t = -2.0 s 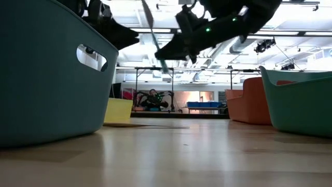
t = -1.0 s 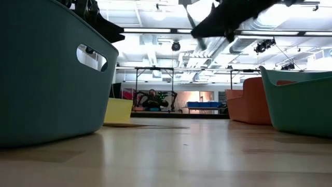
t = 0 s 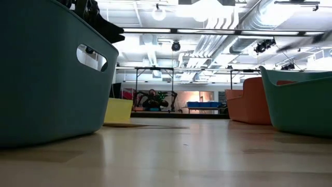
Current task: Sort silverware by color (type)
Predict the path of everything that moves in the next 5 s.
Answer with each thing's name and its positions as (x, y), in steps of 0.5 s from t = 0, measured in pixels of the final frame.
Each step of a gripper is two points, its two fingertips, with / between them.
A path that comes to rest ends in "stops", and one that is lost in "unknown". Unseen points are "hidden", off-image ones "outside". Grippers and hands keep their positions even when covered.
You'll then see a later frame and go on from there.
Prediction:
knife with tan handle: (141, 126) (141, 126) (141, 126) (141, 126) (141, 126) (141, 126) (141, 126) (141, 126) (141, 126) (142, 126) (150, 117)
green plastic basket: (302, 102) (302, 102) (307, 94) (308, 98) (309, 102) stops
robot's right gripper: outside outside outside outside outside outside (175, 55)/(177, 62) (154, 113)/(153, 111) (143, 127)/(143, 124) (152, 133)/(152, 133) (163, 118)/(163, 118)

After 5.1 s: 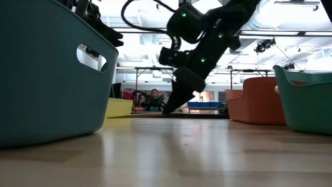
knife with tan handle: (153, 114) (166, 94) (167, 66) (167, 38) (158, 12) (152, 15) (150, 18) (150, 18) (132, 28) (120, 35) (115, 34)
robot's left gripper: (124, 37)/(123, 31) (124, 37)/(123, 30) (124, 36)/(123, 29) (128, 33)/(127, 27) (131, 1)/outside (141, 8)/outside (146, 3)/outside (145, 1)/(145, 0) (137, 15)/(137, 14) (122, 23)/(122, 22) (115, 16)/(115, 15)
robot's right gripper: (164, 114)/(164, 114) (175, 95)/(175, 95) (181, 66)/(181, 66) (176, 41)/(176, 41) (165, 14)/(165, 14) (157, 18)/(157, 18) (156, 22)/(156, 22) (156, 23)/(156, 23) (163, 22)/(166, 26) (183, 48)/(188, 50) (188, 27)/(190, 35)

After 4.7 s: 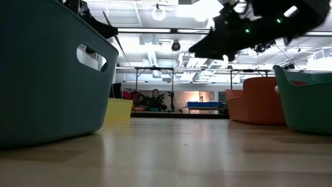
robot's left gripper: (119, 25)/(119, 25) (115, 16)/(115, 15) (115, 16)/(115, 16) (115, 17)/(115, 16) (109, 45)/(110, 44) (93, 65)/(93, 65) (103, 65)/(103, 65) (97, 89)/(97, 89) (95, 104)/(95, 104) (96, 101)/(95, 103) (123, 61)/(125, 60)
robot's right gripper: (188, 51)/(193, 55) (183, 28)/(186, 35) (181, 32)/(184, 38) (181, 32)/(184, 38) (181, 34)/(184, 40) (181, 36)/(184, 42) (182, 44)/(185, 50) stops

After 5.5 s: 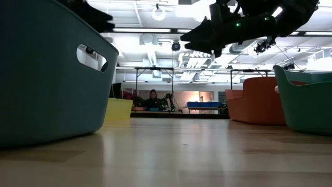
robot's left gripper: (116, 20)/(114, 13) (109, 4)/outside outside (96, 0)/(95, 0) (88, 7)/(88, 7) (88, 17)/(88, 17) (87, 36)/(87, 36) (87, 58)/(87, 58) (88, 58)/(88, 58) (88, 48)/(88, 48) (86, 25)/(86, 25)
robot's right gripper: (181, 39)/(184, 46) (181, 39)/(184, 46) (181, 39)/(184, 45) (181, 42)/(185, 48) (181, 42)/(185, 48) (181, 42)/(185, 48) (182, 44)/(185, 51) (182, 45)/(185, 51) (182, 45)/(185, 51) (186, 39)/(189, 46) (197, 27)/(197, 34)

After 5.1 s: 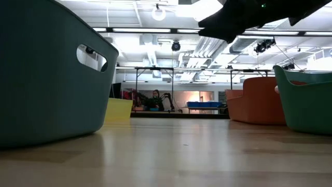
robot's right gripper: (198, 26)/(198, 33) (229, 34)/(227, 42) (249, 37)/(246, 45) (249, 58)/(248, 62) (249, 50)/(249, 50) (252, 69)/(251, 69) (251, 66)/(251, 66) (252, 62)/(252, 62) (251, 65)/(251, 65) (251, 65)/(251, 65) (253, 53)/(253, 53)

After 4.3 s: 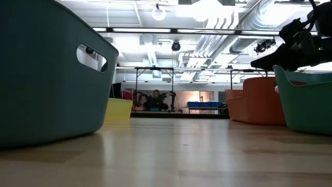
robot's right gripper: (251, 65)/(251, 65) (251, 62)/(251, 62) (253, 50)/(253, 50) (253, 54)/(253, 54) stops

